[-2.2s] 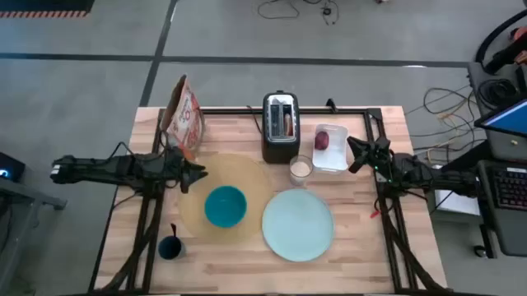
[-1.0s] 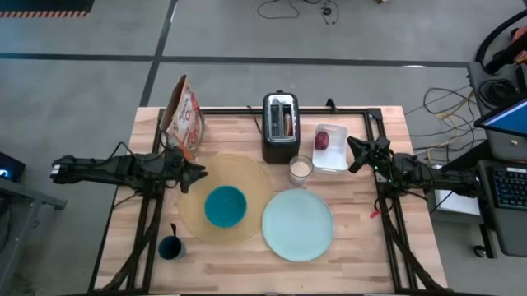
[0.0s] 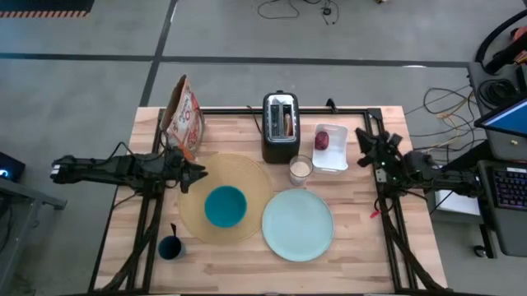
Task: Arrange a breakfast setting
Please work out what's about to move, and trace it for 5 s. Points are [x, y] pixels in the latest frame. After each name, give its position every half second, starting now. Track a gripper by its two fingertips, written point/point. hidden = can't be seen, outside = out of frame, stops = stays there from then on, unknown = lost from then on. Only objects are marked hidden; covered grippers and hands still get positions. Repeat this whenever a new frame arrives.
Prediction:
robot's left gripper: [205, 168]/[207, 173] [209, 163]/[210, 166] [196, 150]/[190, 154] [175, 157]/[181, 159] [172, 159]/[179, 161] [183, 157]/[189, 160] [187, 167]/[190, 169] [174, 153]/[186, 157] [168, 140]/[183, 142] [180, 142]/[193, 141] [180, 141]/[192, 140]
robot's right gripper: [352, 131]/[353, 130] [345, 115]/[346, 115] [324, 90]/[325, 90] [320, 76]/[322, 76] [329, 69]/[330, 69] [331, 66]/[332, 66] [331, 65]/[333, 65] [324, 73]/[325, 72] stops

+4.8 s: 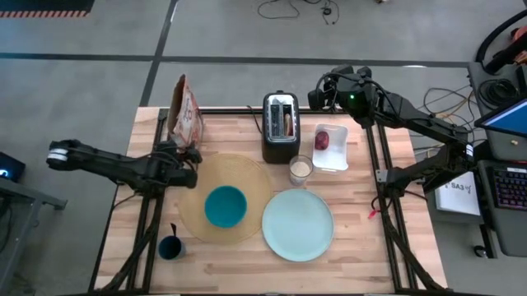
Pumpkin O's cereal bag: [185, 118] [189, 116] [184, 112] [203, 109] [192, 142] [182, 176] [171, 199] [161, 209] [158, 221] [162, 227] [167, 228]
robot's left gripper: [179, 142]/[193, 141] [184, 142]/[190, 141] [189, 137]/[189, 137] [195, 132]/[195, 132] [192, 168]/[192, 168] [155, 191]/[155, 191] [141, 198]/[141, 198] [139, 201]/[139, 201] [145, 211]/[145, 211] [145, 218]/[145, 218] [150, 220]/[150, 220]
robot's right gripper: [325, 76]/[326, 75] [324, 76]/[326, 76] [323, 79]/[325, 78] [324, 80]/[326, 80] [323, 81]/[325, 80] [323, 82]/[324, 81] [321, 83]/[323, 82] stops

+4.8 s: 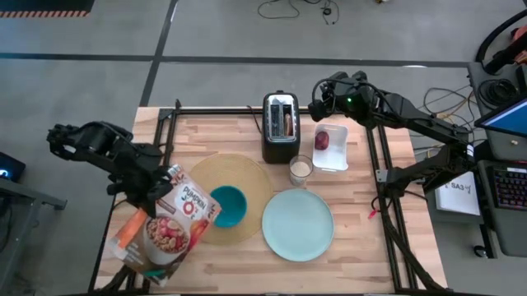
Pumpkin O's cereal bag: [166, 227] [167, 229] [169, 229] [173, 225] [178, 221] [182, 221] [180, 222] [178, 220] [179, 222] stops
robot's left gripper: [152, 217]/[152, 217] [148, 219]/[148, 219] [155, 216]/[155, 216] [163, 210]/[163, 210] stops

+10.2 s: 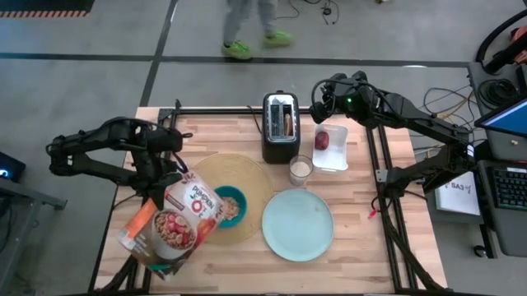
Pumpkin O's cereal bag: [172, 224] [172, 224] [171, 223] [170, 223] [189, 173] [190, 127] [191, 114] [193, 104] [195, 107] [197, 109] [198, 111]
blue cup: hidden hidden hidden hidden [173, 244] [179, 227] [173, 227] stops
black utensil: hidden hidden hidden hidden [174, 231] [179, 209] stops
robot's left gripper: [160, 209]/[160, 209] [159, 209]/[159, 209] [160, 209]/[160, 209] [158, 210]/[158, 210] [168, 177]/[168, 177] [173, 134]/[173, 134] [182, 120]/[182, 120] [197, 120]/[197, 120] [197, 131]/[198, 131] [194, 141]/[200, 141] [184, 145]/[193, 145]

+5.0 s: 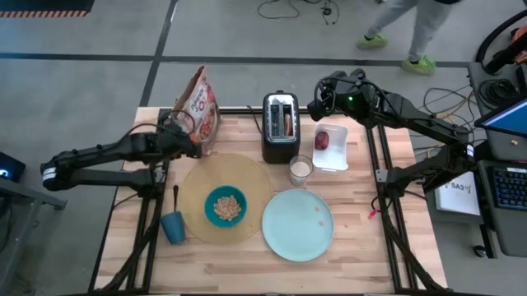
robot's left gripper: [184, 145]/[193, 145] [179, 147]/[188, 148] [179, 162]/[188, 163] [182, 158]/[190, 159] [172, 115]/[180, 118] [179, 121]/[187, 124] [179, 122]/[187, 125] [178, 122]/[187, 125] [178, 122]/[186, 125] [178, 119]/[187, 123] [181, 115]/[190, 118]
robot's right gripper: [320, 85]/[321, 84] [320, 85]/[321, 84] [320, 85]/[321, 84] [316, 88]/[318, 87] [286, 100]/[287, 99] [298, 117]/[299, 116] [287, 121]/[291, 119] [286, 119]/[291, 118] [288, 121]/[288, 121] [293, 105]/[293, 105] [318, 142]/[318, 142]

